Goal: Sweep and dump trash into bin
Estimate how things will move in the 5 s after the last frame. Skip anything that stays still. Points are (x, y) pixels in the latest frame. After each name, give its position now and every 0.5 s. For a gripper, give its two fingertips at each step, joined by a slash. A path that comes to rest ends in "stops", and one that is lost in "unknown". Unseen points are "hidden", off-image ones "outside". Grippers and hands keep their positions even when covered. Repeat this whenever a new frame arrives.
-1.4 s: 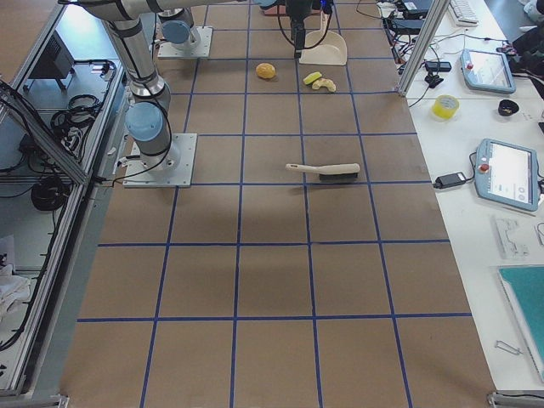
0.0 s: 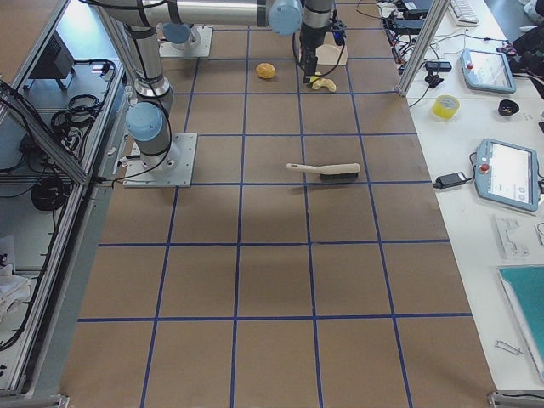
cream hand brush with black bristles: (327, 171) (327, 171) (327, 171) (327, 171) (327, 171) (327, 171) (327, 170) (330, 165) (339, 146) (337, 118) (334, 116)
robot's right gripper: (304, 69)/(307, 85) (327, 124)/(333, 141) (319, 153)/(324, 171) (298, 155)/(303, 172) (292, 160)/(296, 176) (290, 163)/(293, 176) (291, 167)/(292, 174) (293, 167)/(294, 173) (303, 141)/(304, 146) (300, 113)/(300, 117) (295, 105)/(295, 109)

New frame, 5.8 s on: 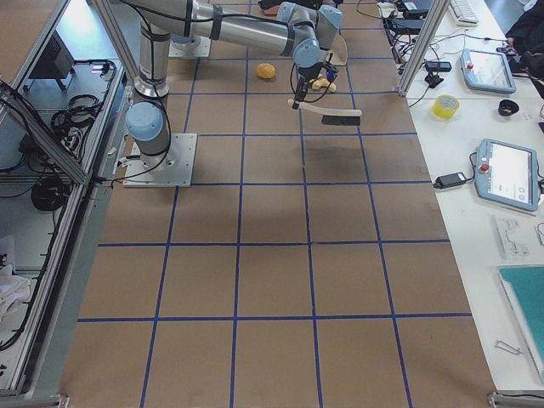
cream hand brush with black bristles: (330, 114) (331, 108) (332, 102) (326, 97) (314, 91) (313, 89) (313, 85) (313, 80) (313, 75) (317, 65) (321, 57)
yellow sponge piece: (312, 77) (312, 77) (312, 77) (312, 77) (312, 77) (312, 77) (312, 74) (312, 71) (313, 68) (315, 58) (316, 50)
pale croissant: (324, 84) (324, 84) (324, 84) (324, 84) (324, 84) (324, 84) (324, 80) (324, 76) (324, 72) (326, 61) (328, 52)
robot's left gripper: (319, 12)/(337, 12) (318, 20)/(335, 21) (319, 24)/(335, 25) (323, 26)/(330, 26) (326, 20)/(332, 20) (324, 25)/(330, 25) (322, 27)/(328, 27) stops
robot's right gripper: (294, 106)/(294, 109) (297, 106)/(297, 109) (302, 98)/(301, 101) (294, 88)/(293, 90) (284, 77)/(283, 80) (283, 77)/(281, 80) (282, 77)/(281, 80) (281, 74)/(280, 77) (282, 65)/(281, 69) (286, 57)/(286, 60) (289, 48)/(289, 52)

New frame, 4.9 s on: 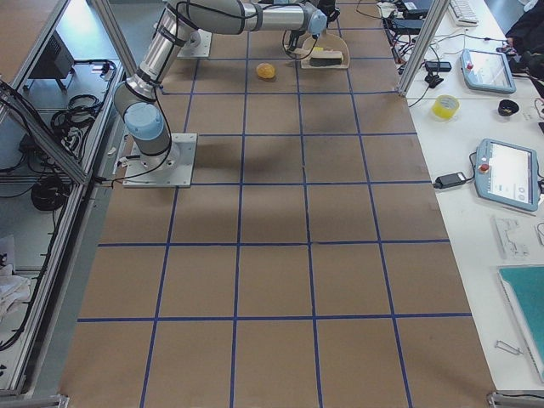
cream hand brush with black bristles: (320, 57) (323, 55) (314, 62) (304, 71) (279, 77) (259, 81) (262, 74) (266, 67) (270, 61) (280, 60) (294, 65)
beige dustpan: (325, 48) (325, 48) (319, 47) (313, 46) (298, 44) (285, 42) (284, 44) (282, 47) stops
round orange bun: (265, 71) (265, 71) (265, 71) (265, 71) (265, 71) (266, 70) (268, 65) (270, 59) (273, 54) (277, 51) (279, 50)
yellow sponge piece: (316, 50) (317, 48) (312, 46) (306, 45) (292, 43) (279, 42) (278, 44) (276, 47) stops
pale croissant: (328, 52) (330, 51) (326, 50) (322, 49) (307, 47) (295, 46) (293, 48) (291, 50) stops
robot's left gripper: (321, 28)/(327, 28) (321, 28)/(327, 28) (321, 28)/(327, 28) (312, 24)/(319, 24) (297, 20)/(304, 21) (283, 21)/(289, 21) (276, 28)/(282, 28) (277, 28)/(283, 28) stops
robot's right gripper: (289, 50)/(289, 54) (291, 49)/(291, 53) (294, 56)/(294, 59) (275, 60)/(275, 63) (241, 68)/(239, 71) (226, 69)/(225, 72) (227, 66)/(225, 69) (231, 63)/(230, 66) (241, 48)/(240, 52) (246, 46)/(245, 50) (259, 57)/(259, 61)

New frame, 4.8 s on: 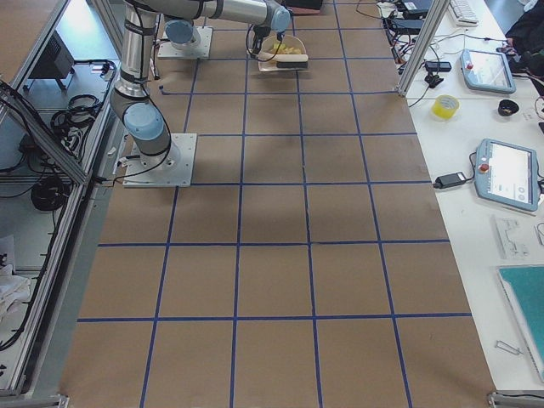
cream hand brush with black bristles: (286, 59) (303, 72) (320, 98) (336, 126) (336, 141) (335, 154) (334, 167) (332, 168) (330, 170) stops
beige dustpan: (283, 50) (283, 51) (291, 35) (299, 16) hidden hidden hidden hidden hidden hidden hidden
round orange bun: (279, 49) (279, 52) (285, 36) (293, 19) hidden hidden hidden hidden hidden hidden hidden
yellow sponge piece: (275, 48) hidden hidden (290, 20) hidden hidden hidden hidden hidden hidden hidden
pale croissant: (292, 52) (293, 53) (301, 38) (310, 20) hidden hidden hidden hidden hidden hidden hidden
robot's left gripper: (278, 30)/(285, 30) (279, 31)/(286, 31) (286, 20)/(292, 20) (295, 2)/(301, 1) outside outside outside outside outside outside outside
robot's right gripper: (253, 53)/(253, 57) (268, 66)/(268, 70) (288, 93)/(289, 98) (300, 122)/(301, 127) (310, 155)/(311, 161) (305, 165)/(305, 170) (297, 160)/(297, 166) (293, 162)/(293, 168) (294, 164)/(294, 169) stops

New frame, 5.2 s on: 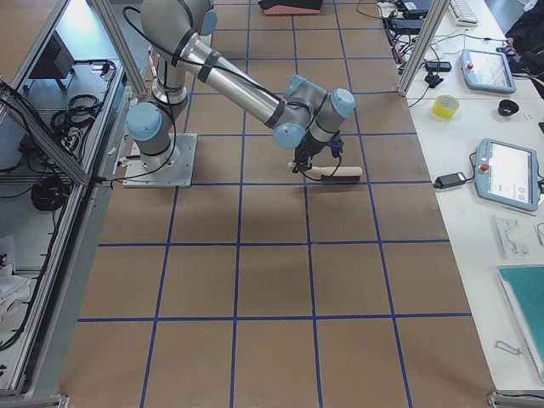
beige dustpan: hidden hidden hidden hidden hidden hidden (326, 2) (327, 12) (327, 26) (327, 34) (327, 42)
robot's left gripper: outside outside outside outside outside outside outside outside (323, 14)/(330, 13) (324, 23)/(330, 23) (323, 27)/(329, 27)
robot's right gripper: (293, 167)/(293, 172) (293, 167)/(294, 173) (295, 169)/(295, 175) (298, 167)/(299, 179) (311, 154)/(313, 169) (314, 113)/(316, 133) (298, 73)/(299, 93) (297, 39)/(295, 56) (317, 36)/(316, 53) (314, 42)/(316, 59) (312, 43)/(315, 59)

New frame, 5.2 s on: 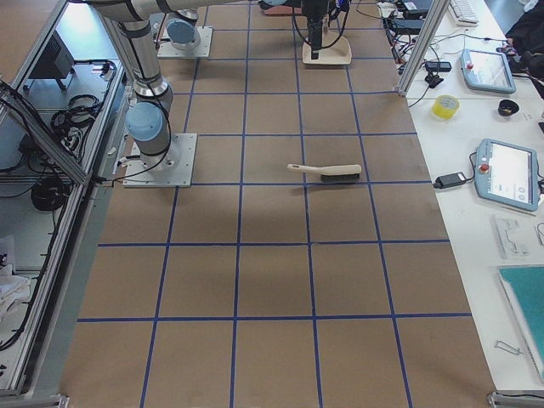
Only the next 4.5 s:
robot's left gripper: (323, 28)/(329, 28) (323, 28)/(329, 28) (324, 28)/(331, 28) (324, 28)/(330, 28) (323, 26)/(329, 26) (321, 22)/(328, 22) (323, 17)/(332, 17) (320, 2)/(335, 5) outside outside

